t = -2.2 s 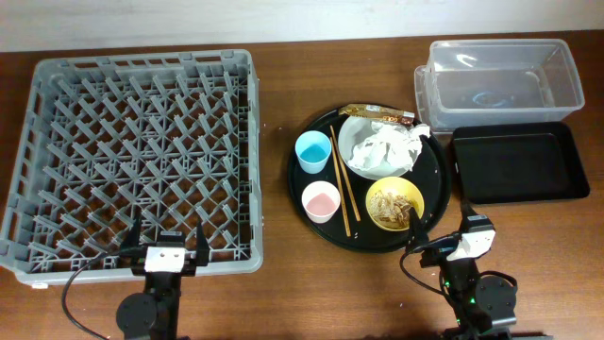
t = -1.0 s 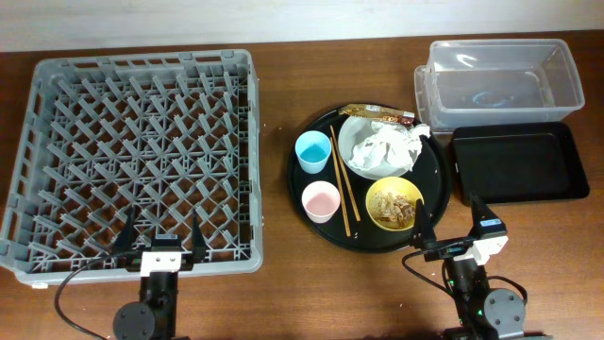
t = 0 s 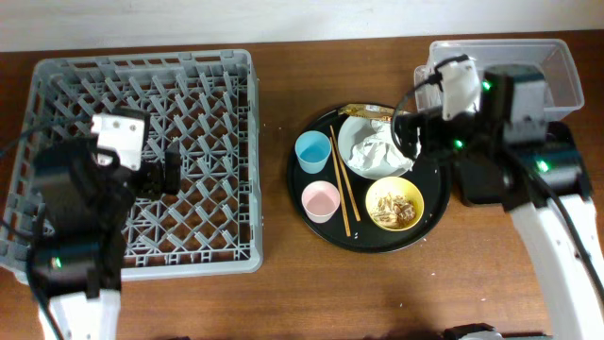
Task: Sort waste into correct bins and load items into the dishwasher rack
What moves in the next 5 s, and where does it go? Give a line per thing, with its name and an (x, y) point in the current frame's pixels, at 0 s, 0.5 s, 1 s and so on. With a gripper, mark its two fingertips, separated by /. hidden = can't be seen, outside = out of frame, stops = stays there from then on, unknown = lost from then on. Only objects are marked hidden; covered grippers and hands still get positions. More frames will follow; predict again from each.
crumpled white napkin: (388, 146) (384, 150) (453, 42) (461, 60) (470, 78) (475, 93) stops
gold snack wrapper: (377, 113) (377, 113) (377, 113) (375, 114) (373, 115) (370, 118) (369, 116) (369, 109) (408, 97) (489, 80) (492, 83)
robot's left gripper: (118, 132)/(179, 143) (145, 138)/(193, 146) stops
robot's right gripper: (393, 122)/(442, 106) (368, 139)/(401, 140) (452, 51)/(453, 51) (410, 57)/(441, 66) (394, 109)/(423, 116) (359, 111)/(392, 100) (370, 135)/(370, 135) (373, 109)/(399, 100) (384, 123)/(384, 123) (481, 43)/(500, 73) (354, 172)/(376, 174)

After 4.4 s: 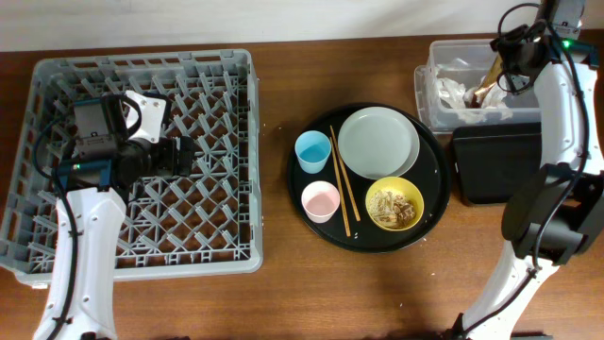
yellow bowl: (394, 204) (396, 205) (398, 206) (456, 173) (513, 140) (503, 129) (406, 145) (411, 192) (396, 203) stops
food scraps: (393, 210) (394, 211) (396, 212) (452, 197) (508, 181) (519, 178) stops
pink cup: (321, 201) (321, 201) (321, 201) (320, 200) (318, 199) (318, 198) (318, 198) (318, 198) (318, 198) (334, 172) (309, 143)
robot's left gripper: (145, 139)/(193, 147) (145, 139)/(193, 146) (145, 139)/(193, 146) (145, 139)/(193, 146) (145, 139)/(193, 146) (145, 139)/(193, 146) (145, 139)/(193, 146) (145, 139)/(193, 146) (145, 139)/(193, 146) (145, 139)/(193, 146) (273, 140)/(273, 153)
robot's right gripper: (501, 48)/(514, 76) (369, 141)/(399, 144) (371, 205)/(371, 205) (489, 113)/(490, 113) (535, 125)/(535, 125) (543, 111)/(543, 111) (364, 156)/(365, 156) (399, 177)/(399, 177) (353, 187)/(376, 187) (334, 195)/(334, 195) (340, 120)/(340, 120)

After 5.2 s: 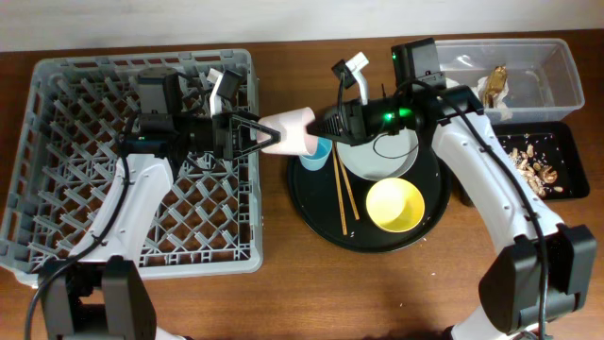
pink cup: (288, 132) (243, 97) (216, 109) (220, 176) (225, 202) (223, 205) (224, 209) (225, 213) stops
blue cup: (313, 149) (313, 149) (313, 149) (313, 149) (313, 149) (313, 149) (315, 148) (317, 147) (316, 119) (302, 104) (288, 102)
robot's left gripper: (282, 130)/(279, 139) (282, 129)/(280, 134) (190, 98)/(205, 89) (205, 192)/(236, 192) (209, 219)/(239, 217) (209, 214)/(239, 212) (218, 142)/(256, 140) (213, 126)/(245, 121) (264, 104)/(295, 103) (297, 108)/(295, 106) (297, 108)/(296, 107)
robot's right gripper: (309, 130)/(309, 129) (294, 129)/(301, 125) (326, 122)/(351, 123) (330, 127)/(359, 129) (333, 130)/(364, 132) (334, 131)/(365, 133) (334, 130)/(364, 132) (333, 145)/(337, 145) (351, 103)/(351, 103) (309, 103)/(309, 103) (309, 95)/(309, 95)

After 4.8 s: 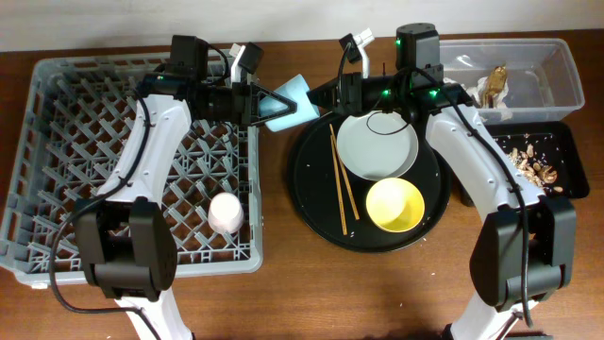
yellow bowl: (394, 205) (394, 205) (394, 205) (394, 205) (394, 205) (394, 205) (394, 205) (394, 203) (391, 194) (389, 186) (302, 134)
blue cup: (290, 104) (287, 100) (267, 106) (202, 145) (226, 156) (226, 158) stops
robot's left gripper: (297, 108)/(296, 107) (297, 109)/(296, 107) (263, 110)/(270, 104) (195, 147)/(226, 146) (205, 161)/(242, 161) (227, 119)/(271, 120) (317, 130)/(347, 135) (334, 174)/(361, 180) (365, 200)/(380, 209) (371, 203)/(371, 203) (259, 78)/(259, 78)
robot's right gripper: (309, 97)/(309, 97) (309, 94)/(309, 94) (322, 89)/(340, 99) (337, 108)/(365, 122) (339, 111)/(369, 125) (357, 124)/(386, 135) (426, 127)/(462, 143) (425, 130)/(461, 146) (425, 131)/(461, 146) (453, 128)/(491, 152) (452, 128)/(491, 152)

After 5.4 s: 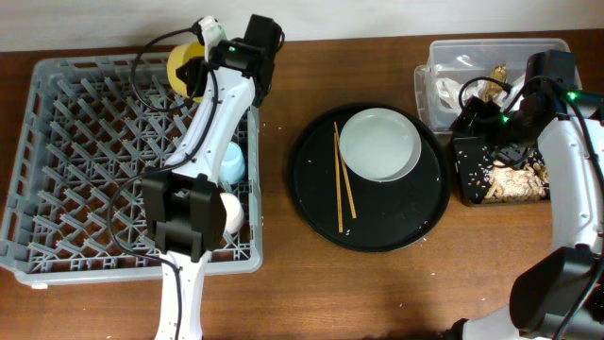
yellow bowl: (188, 70) (211, 83) (227, 109) stops
wooden chopstick: (338, 183) (338, 183) (338, 183) (338, 183) (338, 183) (262, 141) (186, 99) hidden (189, 135) stops
wooden chopstick: (344, 170) (344, 170) (344, 170) (344, 170) (344, 170) (353, 173) (362, 177) (362, 177) (362, 177) (362, 177) (334, 154)
pale grey plate: (380, 144) (380, 144) (380, 144) (380, 144) (380, 144) (387, 147) stops
robot's left gripper: (179, 72)/(179, 72) (206, 89)/(206, 89) (251, 99)/(282, 103) (323, 182)/(339, 187) (331, 184)/(347, 187) (336, 191)/(336, 191) (192, 93)/(192, 93) (183, 118)/(204, 119) (328, 156)/(346, 164) (353, 175)/(366, 186) (355, 187)/(355, 187)

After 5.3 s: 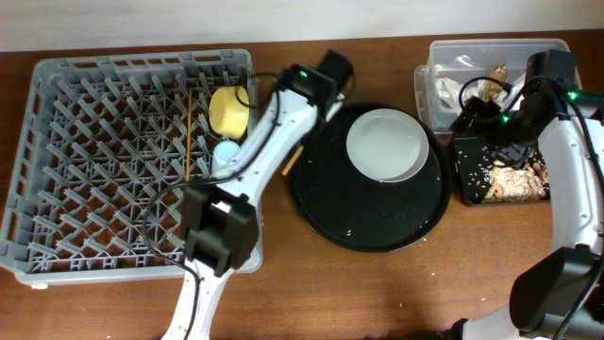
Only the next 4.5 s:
yellow bowl: (229, 111) (229, 111) (227, 99) stops
wooden chopstick: (309, 134) (188, 130) (193, 135) stops
pale grey plate: (387, 145) (387, 145) (387, 145) (387, 145) (279, 148) (172, 150) (174, 122) (178, 112) (181, 118) (181, 118)
robot's left gripper: (309, 143)/(309, 143) (187, 112)/(187, 112) (302, 105)/(324, 112) (338, 144)/(358, 152) (292, 93)/(292, 93) (124, 142)/(124, 142) (131, 126)/(131, 126) (167, 114)/(216, 105) (204, 99)/(253, 100) (204, 97)/(253, 97)
robot's right gripper: (452, 127)/(491, 152) (452, 127)/(491, 152) (452, 127)/(491, 152) (452, 127)/(491, 152) (452, 127)/(491, 152) (452, 127)/(491, 152) (452, 127)/(491, 152) (452, 127)/(491, 152) (444, 113)/(493, 129) (435, 193)/(482, 196)

